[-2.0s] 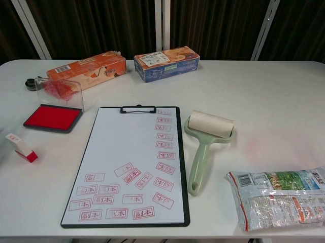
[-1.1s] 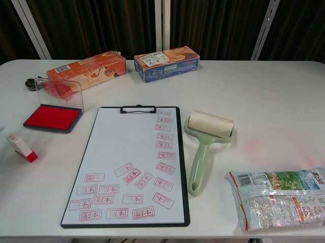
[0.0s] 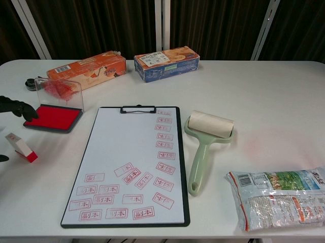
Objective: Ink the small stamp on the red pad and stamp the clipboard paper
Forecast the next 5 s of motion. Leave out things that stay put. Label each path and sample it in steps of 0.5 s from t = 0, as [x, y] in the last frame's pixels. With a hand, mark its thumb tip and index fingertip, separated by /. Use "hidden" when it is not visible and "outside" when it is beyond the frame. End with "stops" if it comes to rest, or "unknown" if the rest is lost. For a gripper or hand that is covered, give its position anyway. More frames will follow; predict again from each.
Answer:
small white stamp with red base: [22, 147] [22, 147] [22, 147] [22, 147] [22, 147] [20, 139] [28, 113] [46, 102] [54, 105] [54, 107] [55, 109]
black five-fingered robot hand: [9, 158]/[31, 120] [17, 154]/[28, 131] [18, 152]/[25, 135] [21, 151]/[24, 138] [22, 150]/[21, 139] [21, 141]/[16, 130] [30, 115]/[24, 103] [48, 103]/[43, 92] [57, 105]/[52, 95] [57, 107]/[53, 98] [58, 109]/[54, 100]

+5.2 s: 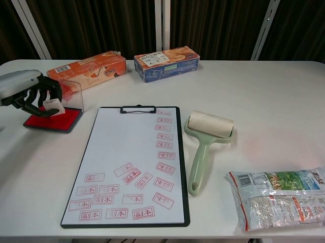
small white stamp with red base: [55, 109] [55, 109] [54, 106] [56, 99] [84, 97] [120, 99] [136, 102] [143, 105] [148, 105] [147, 107] [147, 109]
black five-fingered robot hand: [59, 110]/[54, 100] [59, 111]/[55, 100] [58, 106]/[53, 96] [59, 100]/[55, 89] [87, 98]/[85, 87] [123, 100]/[122, 90] [140, 104]/[138, 93] [146, 106]/[145, 96] [151, 106]/[150, 97] [151, 108]/[150, 98] [151, 109]/[149, 100]

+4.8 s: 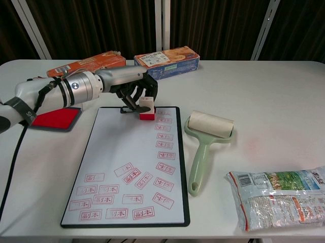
small white stamp with red base: [147, 108] [148, 110] [148, 111] [148, 111] [143, 98] [121, 92] [54, 109] [30, 128] [24, 139] [22, 144] [22, 145]
black five-fingered robot hand: [150, 109]/[149, 99] [151, 110]/[150, 101] [151, 112]/[149, 102] [151, 112]/[149, 103] [147, 99]/[145, 89] [124, 92]/[123, 81] [57, 110]/[54, 99] [32, 128]/[29, 117] [26, 139]/[22, 128] [24, 145]/[20, 134] [25, 145]/[21, 134]

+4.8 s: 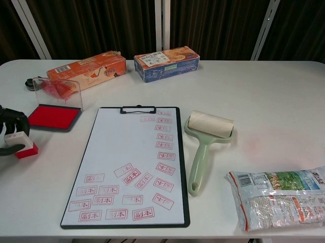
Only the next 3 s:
robot's left hand: [32, 141] [37, 141] [37, 140] [36, 140] [37, 139] [26, 121] outside

